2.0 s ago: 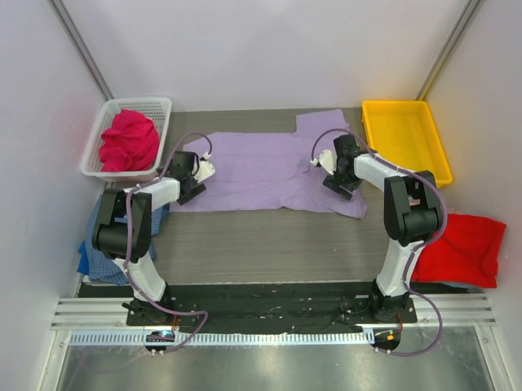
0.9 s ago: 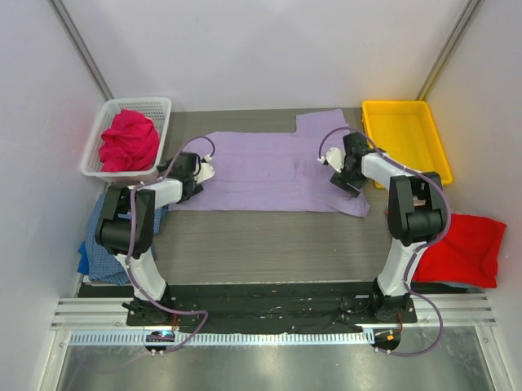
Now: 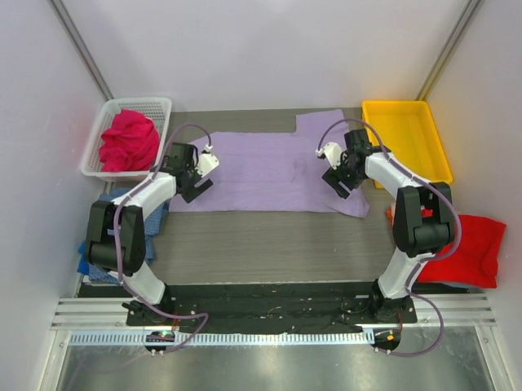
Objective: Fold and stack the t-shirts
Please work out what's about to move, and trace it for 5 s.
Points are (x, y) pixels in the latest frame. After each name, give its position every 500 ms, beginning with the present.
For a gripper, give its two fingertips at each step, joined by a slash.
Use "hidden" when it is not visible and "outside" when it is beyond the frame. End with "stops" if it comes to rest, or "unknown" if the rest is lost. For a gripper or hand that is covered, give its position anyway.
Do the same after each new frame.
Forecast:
lavender t-shirt: (276, 169) (276, 169) (279, 179) (276, 192) (275, 197) (275, 198) (275, 198) (276, 201) (277, 208) (277, 211) (277, 212)
robot's left gripper: (173, 173)/(190, 194) (180, 176)/(196, 196) (182, 180)/(196, 201) (180, 201)/(193, 224) (176, 214)/(191, 238) (177, 212)/(190, 236) (176, 208)/(189, 232) (177, 206)/(190, 230) (175, 215)/(189, 238) (172, 223)/(188, 246) (179, 179)/(200, 199)
robot's right gripper: (340, 195)/(353, 180) (336, 201)/(347, 186) (339, 215)/(347, 198) (344, 235)/(350, 217) (345, 245)/(350, 226) (341, 226)/(348, 206) (338, 226)/(344, 207) (339, 234)/(344, 214) (342, 246)/(347, 225) (343, 246)/(349, 225) (329, 192)/(345, 171)

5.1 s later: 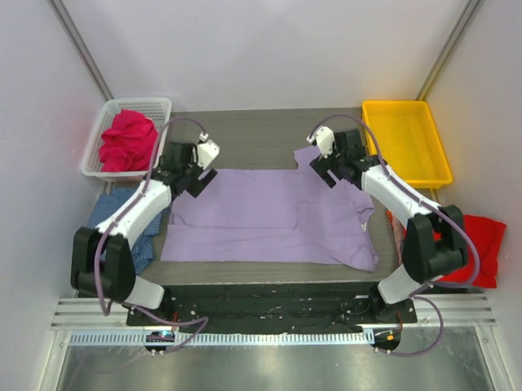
robot's left gripper: (175, 166)/(197, 185) (185, 153)/(204, 167) (187, 162)/(205, 174) (187, 169)/(203, 180) (185, 170)/(202, 182) (184, 171)/(200, 183) (187, 163)/(202, 174) (193, 173)/(203, 181) (198, 176)/(200, 177) stops
robot's right gripper: (330, 175)/(349, 157) (327, 151)/(349, 139) (329, 136)/(348, 130) (328, 144)/(344, 139) (329, 145)/(343, 141) (332, 144)/(338, 143) (336, 145)/(336, 145) (337, 148)/(337, 148) (338, 150)/(338, 150) (339, 151)/(339, 151) (343, 147)/(343, 147)

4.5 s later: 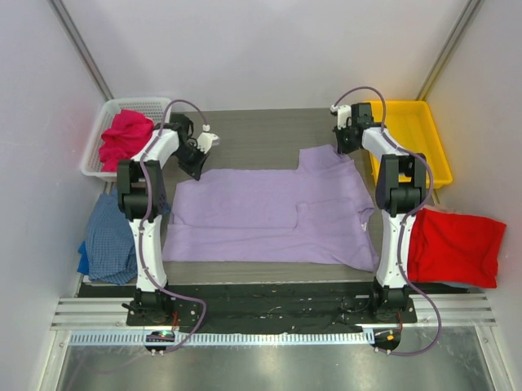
lavender t-shirt: (277, 213) (277, 213) (276, 214) (274, 218) (272, 222) (271, 225) (271, 227) stops
robot's left gripper: (199, 179)/(200, 179) (197, 177)/(197, 177) (196, 180)/(197, 180) (192, 183)/(192, 183) (193, 192)/(193, 193) stops
robot's right gripper: (340, 151)/(340, 151) (344, 146)/(344, 146) (345, 155)/(345, 155) (347, 162)/(347, 162) (350, 175)/(350, 175) (351, 194)/(351, 194) (353, 203)/(353, 203) (356, 207)/(356, 207) (359, 214)/(359, 214) (360, 221)/(360, 221) (359, 236)/(359, 235)

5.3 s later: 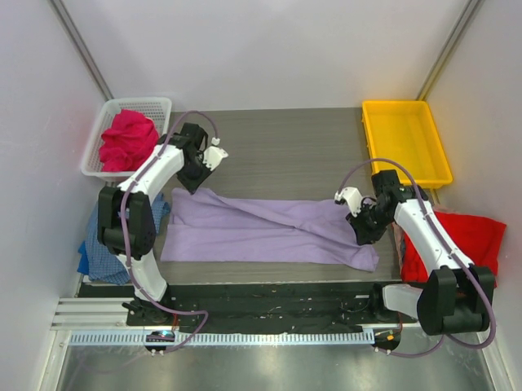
robot's left gripper: (193, 192)/(194, 193) (192, 198)/(192, 199) (193, 199)/(193, 199) (193, 203)/(193, 204) stops
robot's right gripper: (358, 242)/(359, 241) (360, 259)/(362, 253) (357, 253)/(361, 243) (337, 234)/(343, 223) (332, 234)/(335, 228) (333, 235)/(333, 235) (327, 239)/(327, 239) (330, 240)/(330, 240) (329, 244)/(335, 228) (345, 221)/(356, 207) (348, 216)/(358, 203)

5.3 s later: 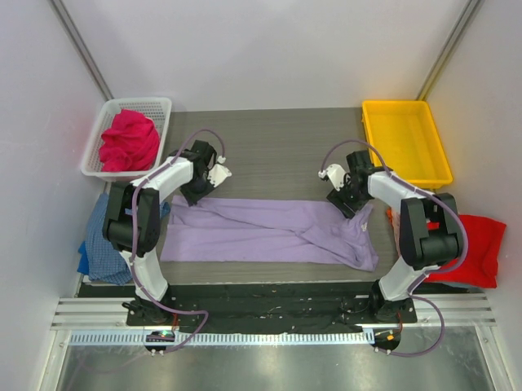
robot's right gripper: (346, 216)/(357, 203) (348, 204)/(358, 192) (346, 203)/(358, 190) (324, 215)/(331, 204) (327, 225)/(331, 217) (329, 229)/(332, 224) (330, 227)/(331, 226) (330, 227)/(330, 227) (330, 228)/(332, 225) (332, 229)/(332, 228) (329, 231)/(329, 231)

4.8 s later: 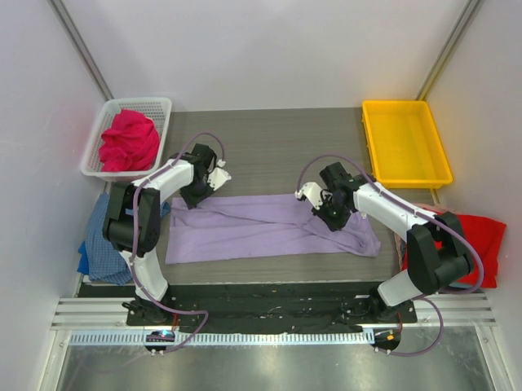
robot's right gripper: (332, 229)/(332, 229) (327, 234)/(327, 234) (330, 242)/(331, 239) (321, 230)/(325, 222) (319, 226)/(322, 217) (320, 222)/(320, 222) (323, 224)/(323, 224) (324, 235)/(324, 235) (317, 250)/(318, 243) (322, 234)/(326, 222) (341, 213)/(348, 203)

